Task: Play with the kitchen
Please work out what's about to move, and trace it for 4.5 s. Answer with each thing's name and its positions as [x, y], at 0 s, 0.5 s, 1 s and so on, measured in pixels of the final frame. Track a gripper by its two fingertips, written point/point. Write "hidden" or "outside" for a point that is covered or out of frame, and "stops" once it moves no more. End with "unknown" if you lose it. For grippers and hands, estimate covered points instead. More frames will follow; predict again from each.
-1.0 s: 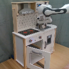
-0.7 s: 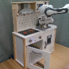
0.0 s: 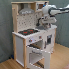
small silver pot: [47, 26] [48, 26] [48, 26] [46, 26] [45, 26] [43, 27] [42, 28] stops
robot gripper: [44, 26]/[50, 26] [45, 25]/[51, 26] [45, 25]/[51, 26] [44, 25]/[49, 26] [42, 25]/[48, 27] [40, 26]/[46, 28] [40, 27]/[45, 29] [39, 27]/[46, 29] [39, 27]/[46, 29] [41, 25]/[48, 27]

